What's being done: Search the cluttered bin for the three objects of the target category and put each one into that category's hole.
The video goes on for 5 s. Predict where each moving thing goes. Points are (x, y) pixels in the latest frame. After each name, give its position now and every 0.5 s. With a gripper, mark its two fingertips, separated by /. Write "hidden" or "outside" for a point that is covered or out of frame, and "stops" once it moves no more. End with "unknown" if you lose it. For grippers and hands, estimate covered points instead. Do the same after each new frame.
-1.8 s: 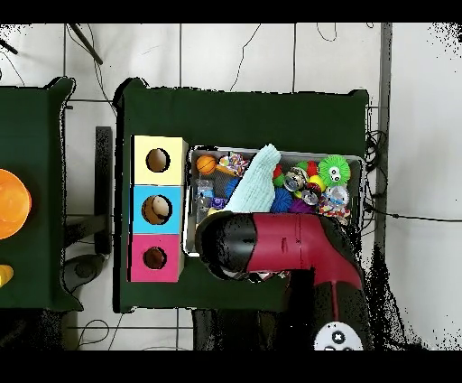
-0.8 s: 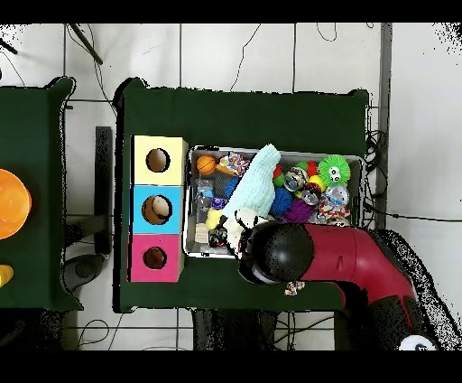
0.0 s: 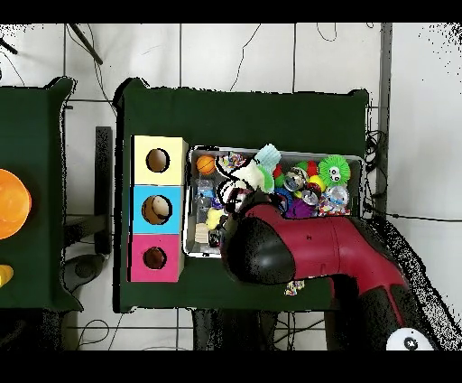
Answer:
pale yellow cloth: (245, 189) (250, 178) (273, 172) (294, 167) (288, 177) (286, 182) stops
gripper: (258, 186)/(258, 186) (264, 176)/(264, 176) (287, 166)/(287, 166) (319, 165)/(319, 165) (303, 180)/(305, 180) (292, 182)/(308, 183) (287, 182)/(303, 183) (249, 177)/(267, 178) (197, 184)/(215, 182) (187, 187)/(204, 186) (207, 187)/(224, 187)

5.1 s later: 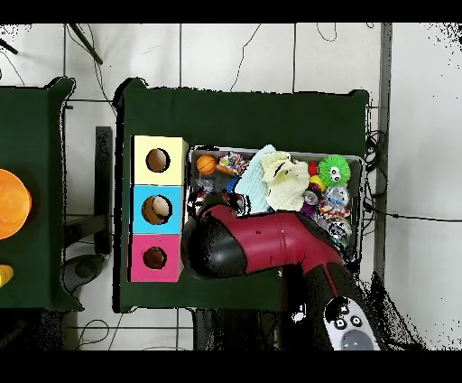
gripper: (210, 188)/(227, 188) (218, 191)/(235, 192) (210, 192)/(227, 192) (208, 194)/(224, 194) (215, 197)/(230, 198) (217, 197)/(232, 198) (217, 196)/(232, 197) (219, 195)/(234, 196) (215, 192)/(230, 193) (215, 195)/(229, 197) (214, 204)/(227, 205)

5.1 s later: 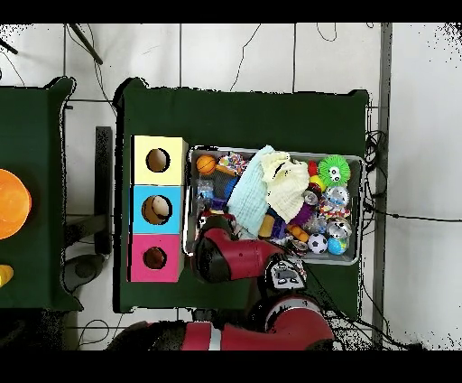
purple toy brick: (220, 205) (222, 205) (224, 206) (224, 206) (219, 210) (216, 212) hidden hidden (223, 182) stops
gripper: (214, 206)/(227, 207) (215, 208)/(228, 209) (218, 209)/(228, 211) (218, 209)/(227, 211) (214, 213)/(223, 216) (209, 225)/(219, 229) (208, 230)/(218, 234) (213, 212)/(224, 215) (216, 187)/(230, 190) (216, 184)/(231, 185) (221, 190)/(236, 192)

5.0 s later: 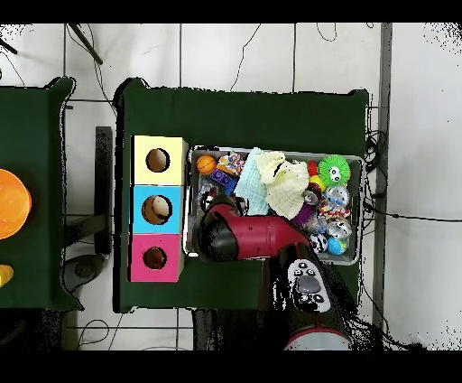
light blue cloth: (252, 190) (250, 191) (247, 197) (243, 198) (240, 197) stops
yellow toy duck: hidden (211, 215) (209, 218) (206, 216) (203, 213) (204, 210) (204, 210) (203, 211) stops
gripper: (221, 189)/(235, 191) (221, 204)/(235, 206) (220, 221)/(233, 224) (210, 222)/(223, 226) (198, 217)/(210, 221) (197, 206)/(210, 210) (196, 207)/(209, 211) (196, 210)/(209, 214) (199, 215)/(201, 216) (201, 216)/(201, 216) (202, 216)/(202, 216)

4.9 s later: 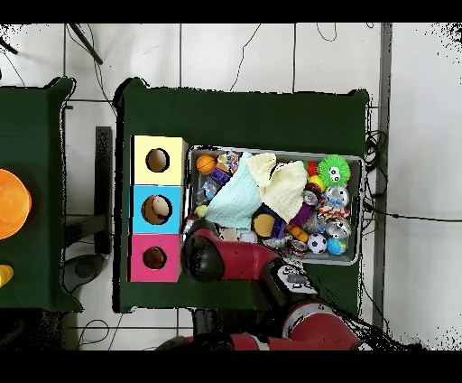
yellow toy duck: (202, 213) (209, 216) (212, 208) stops
gripper: (202, 216)/(202, 216) (213, 220)/(213, 220) (213, 212)/(227, 214) (213, 212)/(227, 215) (213, 209)/(227, 211) (212, 197)/(226, 198) (215, 209)/(228, 210) (218, 214)/(232, 214) (230, 215)/(230, 215) (235, 212)/(235, 212) (241, 209)/(241, 209)

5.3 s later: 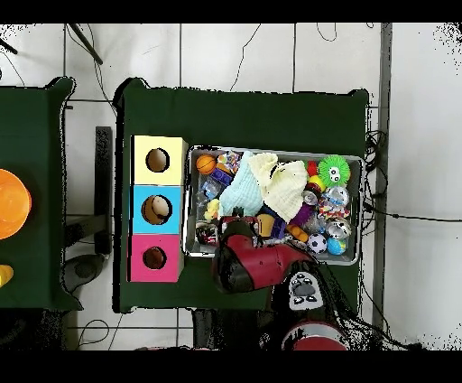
gripper: (243, 208)/(243, 208) (247, 200)/(247, 200) (240, 191)/(240, 191) (212, 182)/(212, 182) (199, 186)/(213, 191) (200, 193)/(214, 198) (202, 200)/(215, 205) (201, 208)/(214, 212) (202, 216)/(215, 219) (211, 222)/(224, 225) (220, 215)/(233, 217)

